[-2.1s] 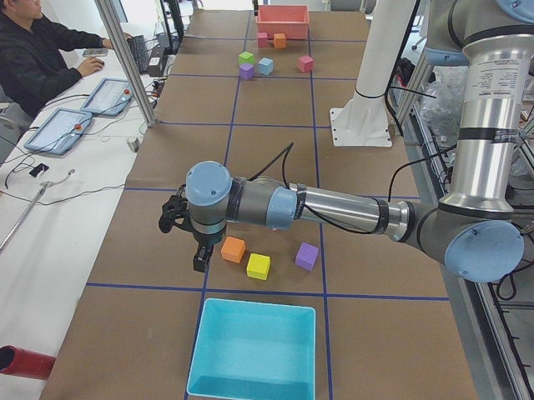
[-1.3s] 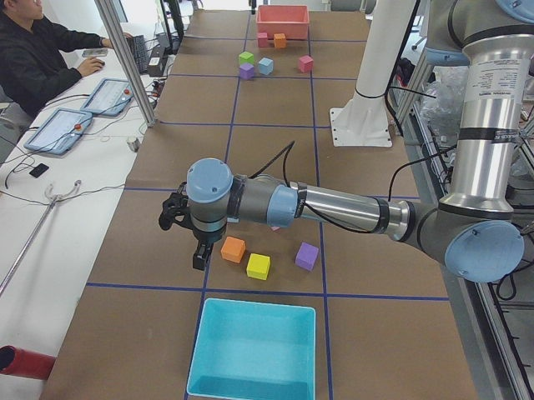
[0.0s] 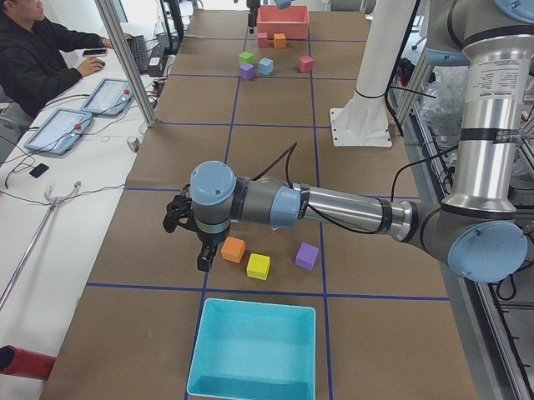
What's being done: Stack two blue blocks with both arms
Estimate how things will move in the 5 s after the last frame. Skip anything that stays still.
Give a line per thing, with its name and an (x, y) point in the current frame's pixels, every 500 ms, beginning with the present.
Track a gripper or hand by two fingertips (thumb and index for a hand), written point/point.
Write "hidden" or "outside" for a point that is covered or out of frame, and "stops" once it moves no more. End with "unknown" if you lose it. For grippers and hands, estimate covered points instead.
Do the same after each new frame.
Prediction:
robot's right gripper: (252, 33)/(255, 26) (256, 49)/(259, 42) (259, 55)/(262, 47) (261, 60)/(264, 51) (264, 63)/(266, 54) (264, 65)/(267, 56) (264, 65)/(267, 56) (265, 69)/(268, 60) (266, 71)/(269, 63) stops

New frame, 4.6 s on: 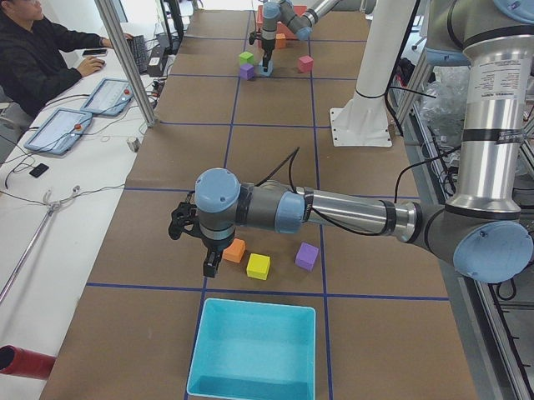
light blue block: (264, 68) (265, 67) (265, 66) (265, 69) (265, 78) (265, 87) (267, 96) (270, 103) (273, 107) stops
robot's left gripper: (213, 271)/(223, 241) (213, 271)/(223, 241) (213, 269)/(223, 239) (219, 246)/(224, 218) (221, 221)/(221, 197) (222, 207)/(220, 186) (214, 211)/(214, 191) (214, 211)/(215, 192) (216, 212)/(217, 193) (222, 214)/(224, 195) (224, 219)/(228, 200)
robot's right gripper: (266, 71)/(269, 65) (266, 70)/(268, 65) (266, 66)/(268, 61) (266, 73)/(267, 69) (264, 82)/(264, 77) (266, 90)/(266, 84) (268, 100)/(269, 93) (272, 108)/(273, 101) (276, 112)/(276, 105) stops

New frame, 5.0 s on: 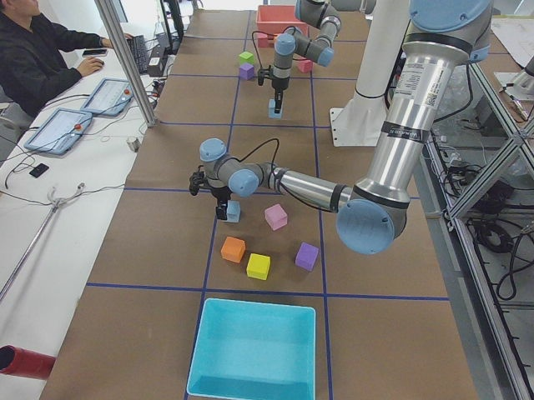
light blue block: (275, 109) (275, 112) (275, 116) (275, 119) stops
light blue block: (230, 212) (230, 212) (230, 212) (230, 212) (230, 212) (230, 210) (229, 204) (223, 174) (229, 148) (235, 122) (243, 109)
hand on the left: (96, 60)/(104, 63) (96, 60)/(104, 63) (96, 60)/(104, 63) (96, 60)/(104, 62) (96, 60)/(104, 62) (96, 60)/(105, 62) (96, 59)/(105, 62) (93, 56)/(102, 60) (90, 50)/(99, 54) (87, 45)/(96, 47) (86, 45)/(95, 48)
hand on the right: (124, 40)/(133, 37) (126, 41)/(135, 38) (128, 42)/(137, 39) (130, 42)/(139, 40) (131, 43)/(140, 41) (128, 41)/(137, 38) (119, 38)/(127, 36) (90, 51)/(102, 46) (91, 43)/(101, 42) (93, 36)/(100, 38) (95, 37)/(100, 41)
robot's left gripper: (225, 219)/(228, 200) (226, 219)/(230, 200) (226, 218)/(230, 200) (226, 219)/(230, 201) (229, 221)/(232, 202) (232, 220)/(234, 205) (231, 213)/(232, 202) (225, 181)/(225, 170) (228, 142)/(227, 133) (236, 121)/(235, 113) (246, 115)/(245, 108)
robot's right gripper: (277, 113)/(277, 106) (277, 115)/(278, 107) (277, 118)/(277, 110) (276, 123)/(276, 116) (276, 124)/(276, 116) (276, 124)/(276, 113) (273, 114)/(273, 104) (266, 90)/(266, 80) (255, 67)/(255, 58) (250, 48)/(250, 40) (251, 43)/(249, 35)

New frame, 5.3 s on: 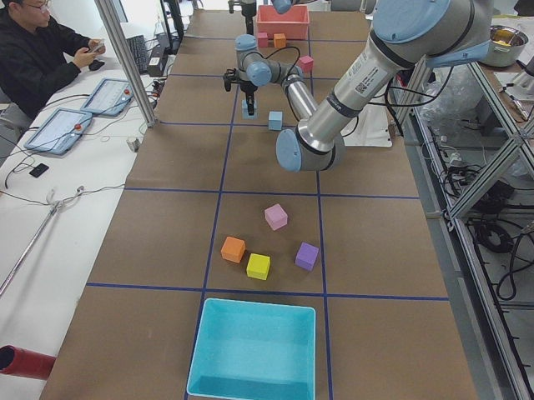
light blue block: (249, 109) (258, 110) (267, 110) (276, 111) stops
robot's left gripper: (252, 115)/(251, 108) (262, 114)/(262, 107) (269, 115)/(269, 107) (277, 117)/(277, 110) (278, 116)/(279, 109) (279, 116)/(279, 108) (279, 115)/(279, 105) (279, 114)/(279, 102) (274, 110)/(275, 97) (257, 108)/(260, 94) (228, 121)/(232, 104)
robot's right gripper: (251, 42)/(249, 34) (251, 42)/(249, 35) (251, 43)/(249, 35) (251, 43)/(249, 35) (251, 43)/(250, 35) (251, 43)/(250, 35) (251, 43)/(250, 35) (251, 43)/(250, 35) (251, 43)/(249, 35) (249, 40)/(247, 32) (240, 23)/(239, 15)

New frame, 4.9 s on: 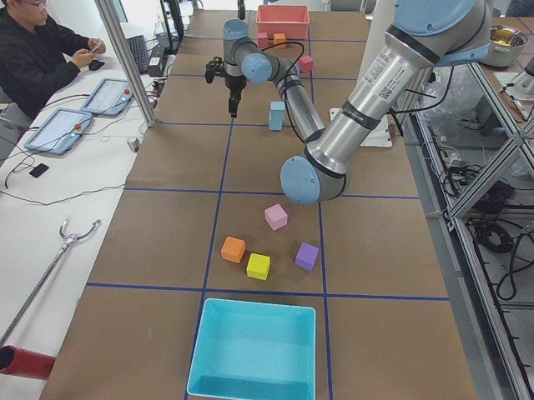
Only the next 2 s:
robot's left gripper: (235, 117)/(239, 101) (205, 139)/(213, 120) (189, 180)/(199, 157) (186, 225)/(198, 198) (203, 265)/(213, 236)
robot's right gripper: (242, 27)/(241, 19) (238, 12)/(238, 4) (251, 5)/outside (257, 3)/outside (258, 3)/outside

